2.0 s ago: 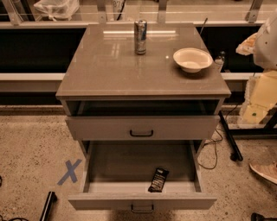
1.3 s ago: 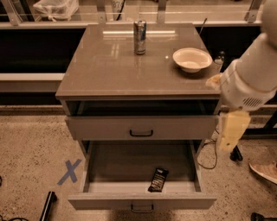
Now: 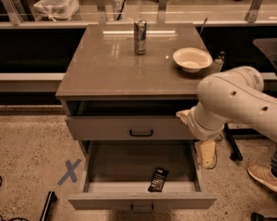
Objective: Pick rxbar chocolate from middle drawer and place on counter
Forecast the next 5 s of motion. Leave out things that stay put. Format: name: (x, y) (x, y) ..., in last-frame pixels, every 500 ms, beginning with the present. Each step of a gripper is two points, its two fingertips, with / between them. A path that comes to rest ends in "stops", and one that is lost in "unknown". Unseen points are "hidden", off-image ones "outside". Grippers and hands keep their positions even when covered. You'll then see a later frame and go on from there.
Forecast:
robot gripper with yellow fingers: (177, 114)/(205, 167) (174, 114)/(204, 166) (164, 124)/(198, 172) (153, 137)/(192, 179) (147, 147)/(191, 181) (140, 157)/(186, 179) (141, 160)/(185, 177) (139, 162)/(182, 178) (138, 168)/(179, 180) (136, 172)/(175, 184) (138, 176)/(171, 186)

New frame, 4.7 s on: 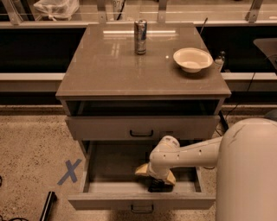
black rxbar chocolate bar: (158, 180) (158, 180) (155, 180) (151, 180) (146, 177) (144, 174) (151, 174) (156, 174) (160, 174) (163, 161) (166, 137)
robot gripper with yellow fingers: (135, 174)/(174, 185) (141, 177)/(170, 185) (144, 178)/(163, 183) (144, 178)/(158, 182) (140, 174)/(151, 179) (139, 170)/(148, 177) (148, 170)/(156, 176) (152, 171)/(159, 175) (156, 173)/(162, 175) (157, 161)/(163, 163) (159, 136)/(167, 139)

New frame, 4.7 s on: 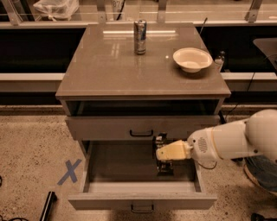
black rxbar chocolate bar: (163, 155) (168, 129) (166, 117) (159, 108) (150, 93) (139, 82) (128, 70) (125, 70) (125, 70) (125, 72) (128, 77)
robot gripper with yellow fingers: (157, 154)/(164, 157) (160, 127)/(169, 129) (157, 114)/(167, 117) (151, 106)/(162, 107) (142, 92)/(154, 91) (132, 82)/(144, 79) (121, 72)/(134, 66) (119, 71)/(131, 66) (119, 72)/(131, 66) (118, 72)/(133, 67) (113, 73)/(141, 68)

